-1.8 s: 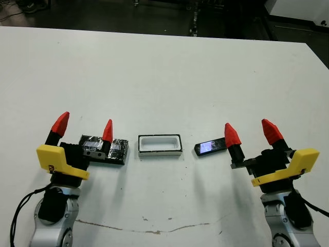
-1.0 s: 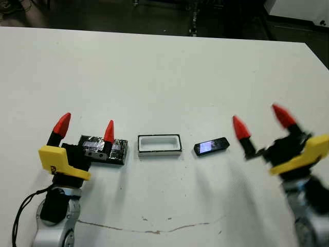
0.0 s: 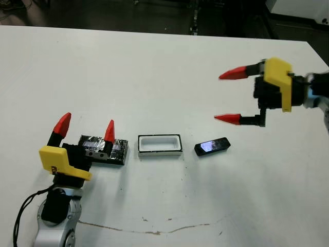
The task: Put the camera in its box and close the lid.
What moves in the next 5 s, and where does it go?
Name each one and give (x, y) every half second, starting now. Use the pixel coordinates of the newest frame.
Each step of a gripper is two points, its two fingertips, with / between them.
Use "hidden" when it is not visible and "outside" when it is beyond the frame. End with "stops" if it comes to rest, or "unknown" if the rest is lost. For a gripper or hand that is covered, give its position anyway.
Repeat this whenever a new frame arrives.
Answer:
small black camera: (212, 147) (212, 147) (212, 147) (212, 147) (212, 147) (212, 147) (212, 147) (213, 147) (212, 146) (214, 126) (195, 119)
right gripper: (214, 117)/(219, 78) (219, 134)/(213, 99) (221, 148)/(208, 115) (221, 153)/(207, 122) (220, 157)/(207, 127) (220, 159)/(207, 131) (220, 161)/(207, 135) (215, 155)/(210, 142) (214, 152)/(209, 140) (214, 133)/(214, 120) (195, 127)/(196, 113)

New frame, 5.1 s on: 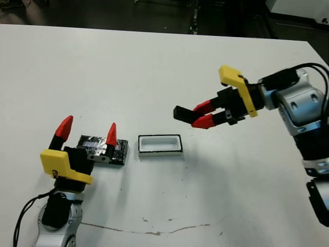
small black camera: (191, 117) (171, 126) (161, 131) (160, 135) (158, 138) (160, 140) (161, 140) (160, 142) stops
right gripper: (191, 126)/(192, 111) (173, 134)/(173, 121) (162, 138)/(162, 125) (161, 142)/(161, 128) (159, 146)/(159, 132) (160, 148)/(160, 134) (162, 148)/(162, 135) (164, 151)/(163, 137) (167, 160)/(163, 136) (171, 150)/(169, 120) (191, 118)/(201, 92)

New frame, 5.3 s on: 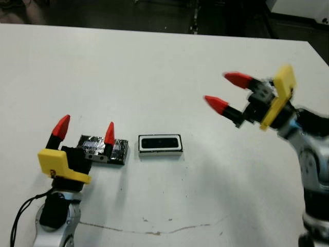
left gripper: (69, 115)/(112, 122) (61, 105)/(105, 118) (71, 89)/(107, 120) (97, 99)/(100, 140) (115, 118)/(104, 157) (120, 127)/(107, 164) (118, 129)/(107, 165) (118, 131)/(107, 166) (117, 133)/(107, 167) (116, 135)/(108, 168) (112, 135)/(106, 165)
right gripper: (205, 97)/(224, 75) (240, 122)/(255, 116) (244, 130)/(247, 129) (244, 130)/(247, 130) (246, 130)/(249, 129) (247, 129)/(250, 128) (247, 129)/(250, 128) (247, 129)/(250, 129) (247, 130)/(250, 129) (244, 131)/(247, 130) (242, 131)/(245, 131)

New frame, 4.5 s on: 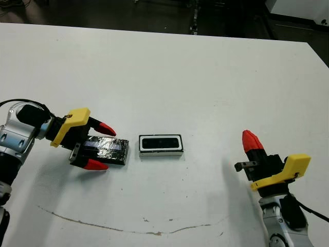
black box lid: (102, 150) (101, 149) (100, 148) (100, 147) (107, 135) (126, 128) (141, 133) (146, 136) (151, 138) (156, 140) (161, 141)
left gripper: (116, 135)/(108, 168) (112, 135)/(106, 165) (108, 135)/(103, 162) (104, 135)/(101, 159) (108, 124)/(111, 146) (125, 117)/(131, 139) (139, 122)/(146, 143) (144, 125)/(151, 147) (149, 128)/(156, 149) (155, 129)/(162, 150) (162, 130)/(168, 153)
right gripper: (244, 131)/(247, 130) (242, 131)/(245, 131) (240, 132)/(243, 132) (238, 133)/(241, 132) (236, 133)/(239, 132) stops

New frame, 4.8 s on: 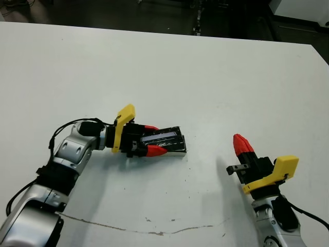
black box lid: (160, 140) (163, 142) (166, 144) (164, 144) (161, 144) stops
left gripper: (160, 130)/(167, 151) (165, 131)/(170, 154) (170, 132)/(173, 157) (169, 127)/(171, 158) (143, 131)/(144, 164) (96, 119)/(107, 148) (98, 94)/(121, 116) (144, 99)/(161, 110) (171, 125)/(174, 127) (168, 132)/(171, 134) (163, 136)/(166, 138)

